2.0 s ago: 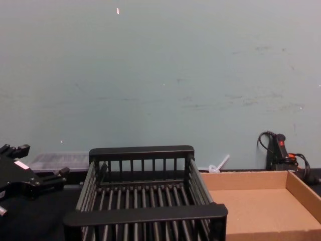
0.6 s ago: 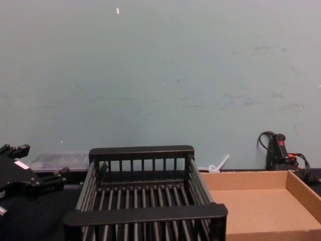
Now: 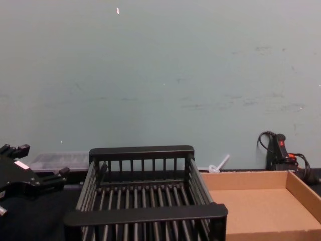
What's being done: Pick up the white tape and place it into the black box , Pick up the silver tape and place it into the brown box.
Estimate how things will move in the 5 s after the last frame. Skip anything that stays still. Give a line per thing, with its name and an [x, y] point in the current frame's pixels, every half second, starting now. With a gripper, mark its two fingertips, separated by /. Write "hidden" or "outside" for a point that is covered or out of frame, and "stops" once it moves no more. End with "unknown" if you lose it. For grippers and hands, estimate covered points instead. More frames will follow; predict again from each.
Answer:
silver tape roll: hidden hidden [318, 240] [309, 206] [292, 172] [271, 166] [260, 174] [259, 185] [258, 204] stops
right gripper: outside outside outside [315, 189]/[319, 184] [296, 159]/[303, 153] [274, 155]/[281, 149] [263, 163]/[270, 158] [259, 169]/[270, 161] [251, 171]/[275, 158] [249, 172]/[277, 157] [252, 169]/[282, 153]

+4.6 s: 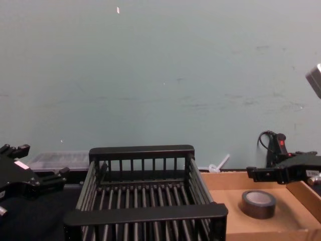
right gripper: [248, 172]/[277, 157] [253, 167]/[284, 152] [274, 188]/[305, 169] [271, 236]/[299, 209] outside outside outside outside outside outside outside

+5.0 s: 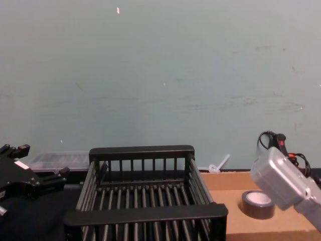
white tape roll: hidden hidden hidden hidden hidden hidden [188, 239] [189, 183] [181, 147] [165, 151] [158, 165]
right gripper: outside outside outside outside outside outside [200, 222]/[207, 215] [199, 166]/[205, 159] [191, 131]/[196, 126] [177, 138]/[182, 133] [169, 153]/[174, 148]

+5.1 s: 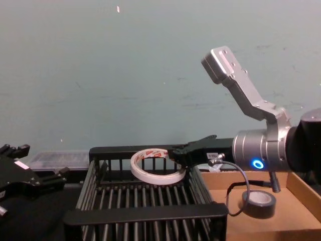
white tape roll: [158, 166] [157, 191] [156, 203] stops
right gripper: [169, 154]/[174, 150] [165, 157]/[177, 147] [159, 158]/[181, 144] [157, 158]/[185, 141] [175, 141]/[204, 126] [223, 137]/[257, 124] [255, 156]/[293, 142] [262, 166]/[300, 151] [262, 170]/[299, 154] [262, 175]/[299, 158] [262, 175]/[299, 159]

